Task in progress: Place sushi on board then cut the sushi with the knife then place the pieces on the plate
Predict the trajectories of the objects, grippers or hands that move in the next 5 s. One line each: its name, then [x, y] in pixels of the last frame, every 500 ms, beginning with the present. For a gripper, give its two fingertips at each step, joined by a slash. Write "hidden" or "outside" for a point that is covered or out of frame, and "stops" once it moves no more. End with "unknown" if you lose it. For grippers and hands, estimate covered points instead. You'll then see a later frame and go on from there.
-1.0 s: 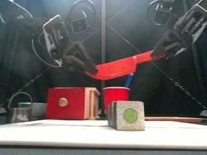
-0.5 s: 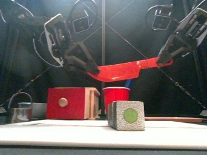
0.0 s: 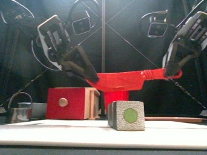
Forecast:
red plastic knife: [131, 80] [128, 89] [129, 96] [130, 106] [125, 109] [123, 95] [126, 88] [127, 90] [129, 103] [128, 113] [125, 101]
toy sushi piece: [119, 114] [119, 114] [118, 114] [118, 114] [116, 114] [114, 114] [114, 114] [114, 114] hidden hidden hidden
robot's left gripper: [90, 69]/[89, 66] [86, 79]/[85, 77] [86, 84]/[85, 82] [87, 93]/[86, 91] [89, 98]/[88, 97] [89, 86]/[89, 85] [87, 73]/[85, 71] [87, 79]/[85, 77] [86, 91]/[85, 89] [90, 96]/[89, 95] [87, 96]/[85, 95]
robot's right gripper: [166, 69]/[165, 70] [164, 79]/[163, 80] [164, 81]/[163, 82] [166, 94]/[166, 95] [156, 102]/[156, 102] [152, 86]/[151, 86] [166, 67]/[165, 68] [168, 71]/[167, 73] [173, 92]/[171, 92] [163, 100]/[162, 101] [155, 94]/[154, 94]

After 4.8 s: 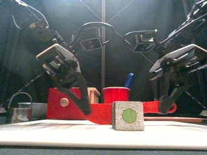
red plastic knife: [125, 112] [125, 86] [127, 84] [132, 96] [131, 107] [129, 103] [131, 78] [139, 58] [151, 63] [164, 68] [171, 72]
robot's left gripper: [87, 98]/[86, 97] [89, 79]/[88, 77] [87, 68]/[85, 66] [87, 78]/[86, 76] [87, 97]/[85, 96] [88, 95]/[86, 94] [96, 58]/[94, 55] [112, 36]/[109, 20] [112, 31]/[109, 13] [109, 43]/[105, 26] [103, 47]/[99, 31]
robot's right gripper: [158, 100]/[157, 100] [155, 70]/[154, 71] [178, 63]/[176, 64] [180, 72]/[179, 73] [176, 97]/[175, 98] [166, 96]/[165, 97] [165, 70]/[164, 70] [173, 59]/[172, 60] outside outside [204, 60]/[205, 61]

